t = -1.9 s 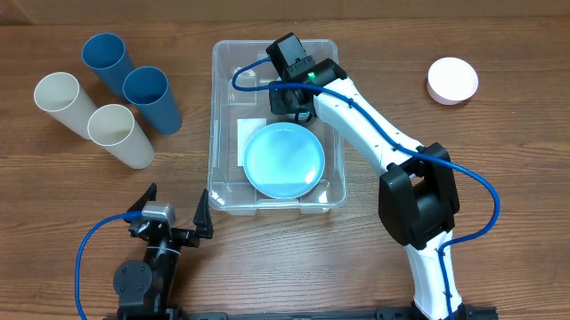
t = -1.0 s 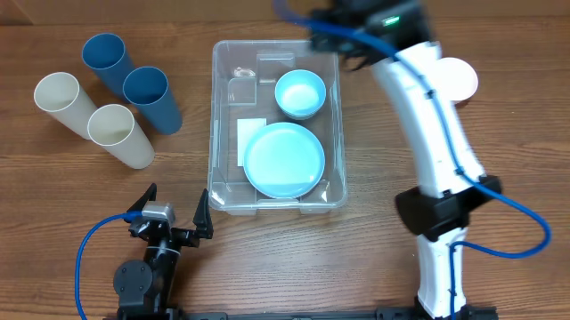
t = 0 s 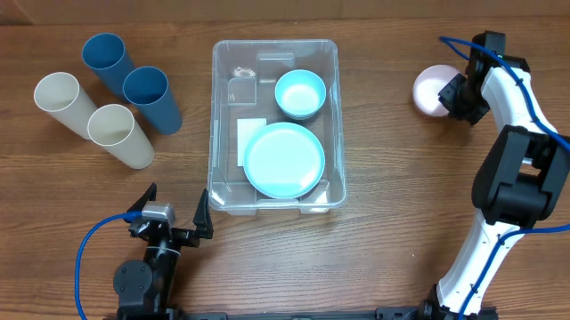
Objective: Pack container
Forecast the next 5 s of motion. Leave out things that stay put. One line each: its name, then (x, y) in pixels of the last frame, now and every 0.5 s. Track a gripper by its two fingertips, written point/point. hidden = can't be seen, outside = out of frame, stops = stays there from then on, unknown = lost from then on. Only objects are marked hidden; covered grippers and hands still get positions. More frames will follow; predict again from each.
pale pink bowl: (437, 91) (413, 25) (304, 56) (295, 75) (300, 89) stops
robot's left gripper: (154, 190)/(203, 192) (154, 190)/(203, 192) (154, 190)/(203, 192) (154, 190)/(203, 192) (154, 190)/(203, 192) (154, 190)/(203, 192) (164, 189)/(212, 196) (131, 174)/(191, 174) (139, 137)/(188, 120) (121, 149)/(166, 135) (117, 131)/(146, 123)
robot's right gripper: (450, 111)/(452, 113) (464, 39)/(464, 39) (319, 87)/(319, 87) (320, 79)/(320, 79) (313, 82)/(336, 84) (453, 5)/(494, 40) (532, 19)/(560, 65) stops

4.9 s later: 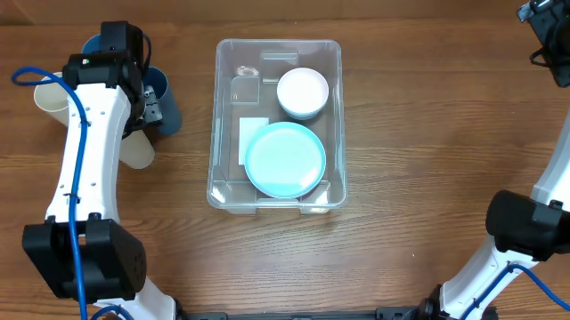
beige cup: (120, 136) (121, 144) (194, 37) hidden (249, 80) (245, 79) (249, 84) (245, 74) (237, 71) (236, 79) (237, 82)
robot's left gripper: (113, 130)/(144, 120) (141, 142)/(142, 142) (209, 58)/(209, 58) (284, 72)/(284, 72) (269, 83)/(269, 83) (234, 75)/(266, 68) (236, 63)/(269, 56) (252, 61)/(253, 61) (248, 61)/(248, 61) (246, 68)/(247, 68) (233, 68)/(255, 64)

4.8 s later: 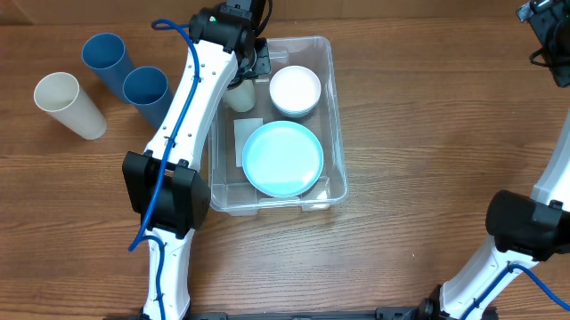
beige cup: (69, 105) (69, 105) (69, 105) (69, 105) (69, 105) (70, 105) (73, 116) (94, 82) hidden hidden (236, 64)
robot's left gripper: (243, 67)/(247, 66) (224, 63)/(261, 56) (170, 49)/(220, 34) (94, 95)/(139, 69) (1, 114)/(42, 74) (38, 103)/(80, 77) (77, 101)/(78, 100) (88, 72)/(88, 72) (206, 6)/(206, 6) (242, 39)/(242, 39) (247, 57)/(247, 57)

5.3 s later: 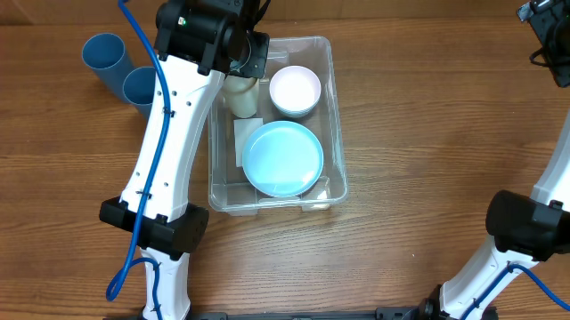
beige cup: (240, 84) (242, 88) (242, 88) (242, 88) (241, 87) (240, 85) (238, 81) (236, 76) (234, 70) (232, 64) (230, 65)
beige cup: (238, 71) (240, 76) (240, 76) hidden (238, 76) (238, 73) (236, 69) (234, 64) (232, 58) (229, 52) (226, 52)
robot's left gripper: (238, 57)/(245, 58) (221, 52)/(260, 56) (210, 65)/(245, 66) (270, 111)/(270, 111) (263, 117)/(263, 117) (262, 107)/(262, 107) (248, 101)/(248, 101) (243, 89)/(244, 89) (253, 85)/(253, 85) (256, 90)/(256, 90) (248, 83)/(248, 83)

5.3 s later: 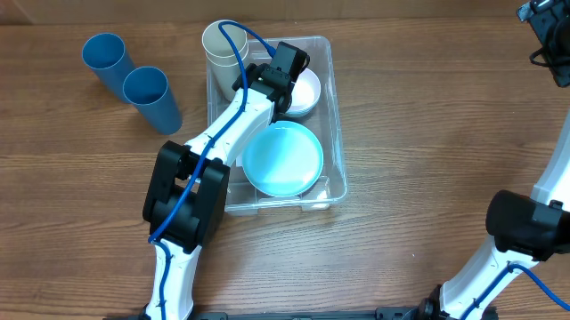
blue cup: (152, 100) (152, 100) hidden (152, 100) (152, 100) (152, 100) hidden hidden hidden hidden (237, 107)
robot's left gripper: (245, 81)/(245, 81) (280, 69)/(289, 76) (192, 56)/(243, 63) (149, 97)/(189, 92) (161, 93)/(186, 91) (160, 91)/(170, 91) (161, 79)/(161, 79) (247, 64)/(247, 64) (259, 99)/(259, 99) (252, 100)/(262, 105) (245, 95)/(266, 105)

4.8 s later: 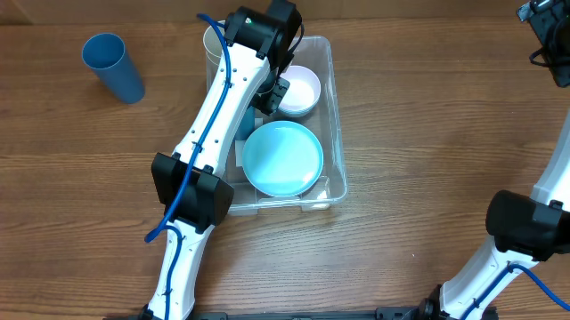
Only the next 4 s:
blue cup: (112, 68) (112, 68) (113, 67) (116, 61) (119, 56) (162, 65) (227, 84) (236, 95) (235, 98)
robot's left gripper: (247, 98)/(265, 107) (240, 69)/(267, 80) (91, 31)/(130, 24) (117, 40)/(143, 36) (133, 65)/(133, 65) (187, 9)/(187, 9) (249, 84)/(249, 84) (228, 84)/(266, 91) (163, 86)/(235, 91)

